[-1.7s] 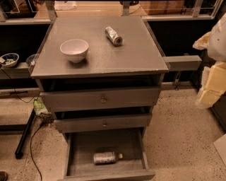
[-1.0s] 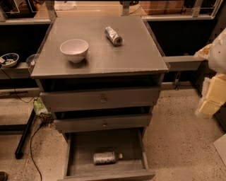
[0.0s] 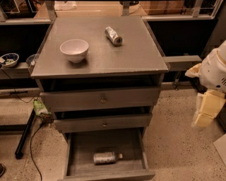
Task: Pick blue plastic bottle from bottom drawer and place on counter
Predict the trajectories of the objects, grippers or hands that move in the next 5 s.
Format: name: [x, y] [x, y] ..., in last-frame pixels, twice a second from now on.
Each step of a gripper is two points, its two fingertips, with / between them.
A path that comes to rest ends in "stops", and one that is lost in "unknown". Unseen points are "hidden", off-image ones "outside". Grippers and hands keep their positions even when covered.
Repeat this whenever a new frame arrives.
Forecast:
robot gripper: [195, 127]/[186, 74] [189, 139]/[180, 85] [180, 150]/[173, 99] [173, 157]/[165, 111] [172, 154]/[162, 111] [169, 152]/[159, 109] [158, 148]/[151, 107] [145, 143]/[142, 104] [140, 142]/[139, 105] [137, 145]/[137, 109] [131, 150]/[132, 118]

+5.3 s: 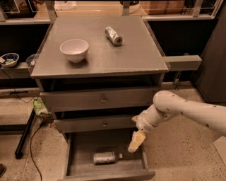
robot gripper: [131, 151]/[132, 119] [128, 153]/[133, 120] [126, 152]/[134, 119] [120, 157]/[126, 125] [113, 162]/[119, 131] [112, 162]/[118, 131] [110, 161]/[116, 132] [108, 159]/[114, 133] [106, 163]/[112, 136] [104, 167]/[110, 140] [102, 166]/[109, 140]

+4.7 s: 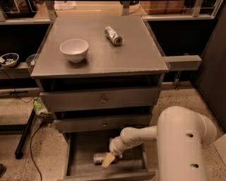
robot gripper: [104, 167]/[110, 140] [101, 166]/[108, 141] [101, 167]/[108, 142] [103, 168]/[109, 143] [105, 169]/[110, 145] [101, 169]/[106, 145] [100, 167]/[104, 149] [100, 165]/[102, 152] stops

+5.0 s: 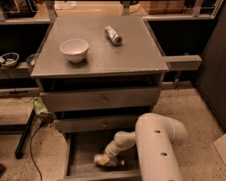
clear plastic bottle with blue-white label: [108, 161] [109, 157] [109, 153] [111, 149] [114, 146] [117, 143] [121, 138] [124, 133] [126, 129] [127, 128] [133, 122]
robot gripper: [101, 164]/[103, 153] [101, 161]/[103, 149] [101, 157]/[104, 145] [103, 154]/[105, 142] [105, 151]/[107, 139] [108, 148]/[110, 136] [111, 144]/[113, 131] [114, 140]/[116, 126] [115, 135]/[118, 121] [116, 134]/[118, 120] [121, 128]/[124, 113]

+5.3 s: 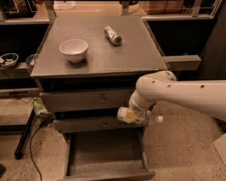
clear plastic bottle with blue-white label: [138, 117] [141, 112] [143, 111] [146, 106] [149, 101] [149, 90] [148, 69] [149, 68] [149, 62] [148, 56] [144, 52]
robot gripper: [126, 122]/[129, 107] [129, 118]/[131, 103] [130, 117]/[132, 101] [132, 113]/[135, 97] [134, 108]/[136, 91] [134, 98]/[136, 80] [133, 77]/[136, 60] [133, 75]/[136, 58] [133, 69]/[136, 53] [133, 62]/[136, 47] [131, 58]/[133, 43]

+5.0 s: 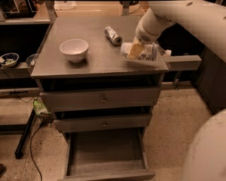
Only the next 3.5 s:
clear plastic bottle with blue-white label: [144, 52] [139, 53] [134, 57] [134, 57] [134, 57] [134, 56] [134, 54] [134, 53]
robot gripper: [131, 58]/[133, 43] [126, 59]/[129, 45] [123, 61]/[126, 47] [123, 61]/[126, 47] [123, 62]/[126, 47] [122, 60]/[126, 46] [122, 63]/[127, 41] [122, 66]/[129, 38]

